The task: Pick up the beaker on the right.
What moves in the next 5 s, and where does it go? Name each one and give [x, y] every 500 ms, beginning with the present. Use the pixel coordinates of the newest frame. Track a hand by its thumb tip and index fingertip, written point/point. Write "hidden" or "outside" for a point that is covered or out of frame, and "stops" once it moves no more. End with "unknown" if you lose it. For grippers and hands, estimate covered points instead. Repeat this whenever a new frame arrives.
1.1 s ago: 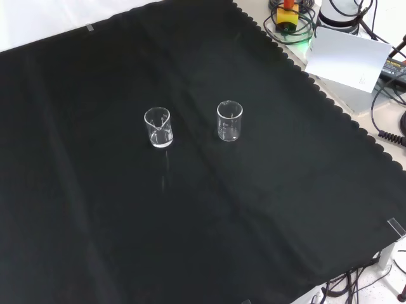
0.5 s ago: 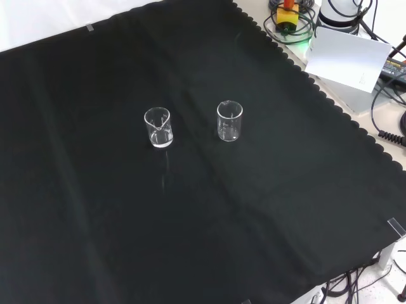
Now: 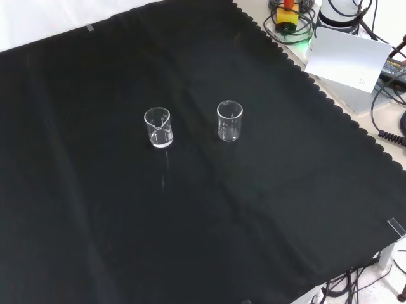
five-fingered robot hand: outside outside outside [180, 46]/[139, 38] [172, 48]/[131, 41] [169, 68]/[127, 63] [171, 99]/[130, 97] [173, 113]/[130, 112] [175, 114]/[132, 116] [179, 117]/[137, 120] [180, 119]/[137, 123]

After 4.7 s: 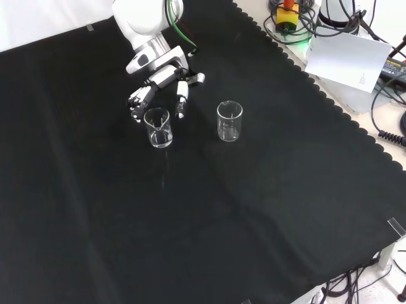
clear glass beaker with liquid: [159, 127] [159, 127] [159, 127] [159, 127] [159, 127] [158, 128] [158, 128] [158, 129] [158, 127] [159, 117] [159, 101]
five-fingered robot hand: [180, 118]/[138, 122] [180, 119]/[136, 123] [181, 122]/[138, 127] [179, 123]/[137, 128] [178, 124]/[135, 129] [176, 126]/[134, 131] [175, 128]/[135, 134] [176, 131]/[138, 137] [175, 132]/[145, 136] [175, 123]/[145, 123] [178, 107]/[140, 107]

